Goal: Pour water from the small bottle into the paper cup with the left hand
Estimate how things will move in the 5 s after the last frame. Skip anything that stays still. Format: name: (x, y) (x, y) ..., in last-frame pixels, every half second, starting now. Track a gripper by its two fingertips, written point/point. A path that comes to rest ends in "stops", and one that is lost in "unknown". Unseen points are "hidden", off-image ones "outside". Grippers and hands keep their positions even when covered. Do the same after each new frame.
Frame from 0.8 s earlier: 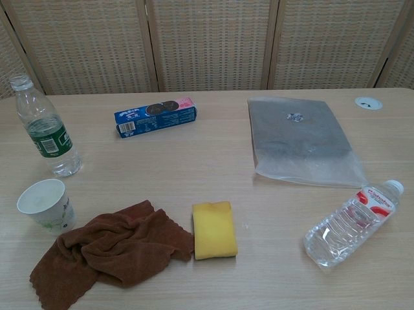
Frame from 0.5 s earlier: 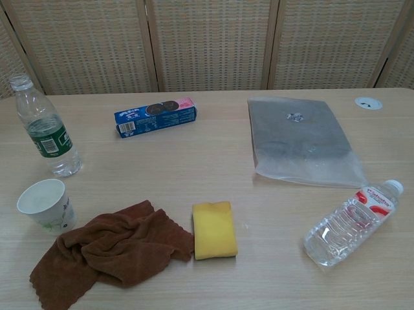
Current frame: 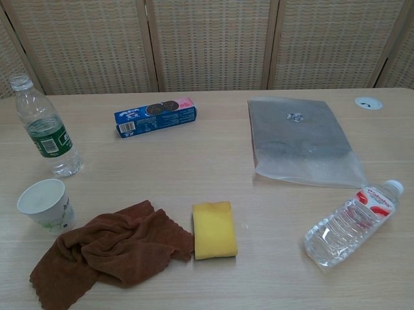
clear water bottle with green label: (47, 129) (47, 129) (47, 129) (48, 129) (46, 128) (34, 115) hidden hidden (0, 149) (1, 158) (2, 162)
left gripper: outside outside (43, 143)/(40, 104) (63, 144)/(59, 107) (65, 136)/(64, 118) (54, 121)/(56, 109) (18, 131)/(23, 118) outside outside (0, 173)/(17, 154) (0, 176)/(22, 155)

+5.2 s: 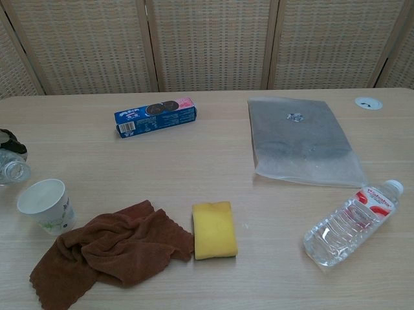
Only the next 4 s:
clear water bottle with green label: (3, 162) (1, 161) (2, 159) (2, 153) (3, 135) (15, 115) (42, 121) (49, 131) (51, 135)
left gripper: (0, 177)/(24, 156) (0, 168)/(21, 150) (0, 165)/(23, 148) (0, 163)/(21, 144) (5, 146)/(20, 127) (31, 118)/(39, 104) (59, 124)/(64, 111) (65, 136)/(70, 118) (58, 134)/(59, 105)

